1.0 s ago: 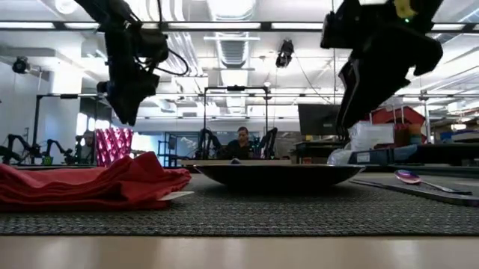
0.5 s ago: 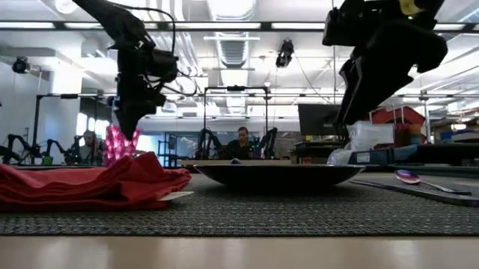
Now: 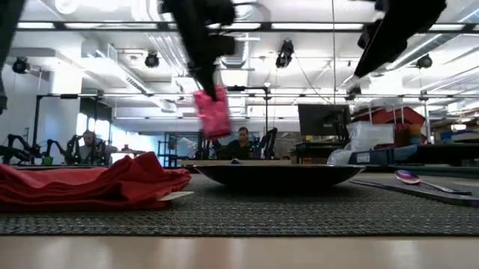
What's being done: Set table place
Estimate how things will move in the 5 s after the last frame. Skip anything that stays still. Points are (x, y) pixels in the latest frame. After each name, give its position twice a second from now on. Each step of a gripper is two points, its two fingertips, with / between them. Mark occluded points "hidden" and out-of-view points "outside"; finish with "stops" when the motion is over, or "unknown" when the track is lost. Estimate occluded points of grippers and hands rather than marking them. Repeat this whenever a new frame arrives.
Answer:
pink textured cup: (213, 112) (240, 123) (268, 135) (296, 146) stops
left gripper: (215, 102)/(213, 99) (243, 111)/(240, 109) (271, 120)/(268, 118) (299, 129)/(296, 127) (237, 68)/(233, 66) (182, 66)/(178, 66) (159, 81)/(156, 84) (158, 78)/(155, 80) (137, 69)/(135, 71) (133, 76)/(131, 78) (129, 82)/(127, 85)
right gripper: (359, 76)/(355, 74) (373, 73)/(368, 71) (386, 71)/(382, 68) (400, 68)/(395, 66) (379, 66)/(375, 64) (356, 65)/(354, 64) (368, 66)/(370, 69) (379, 67)/(380, 70) (377, 68)/(379, 71) stops

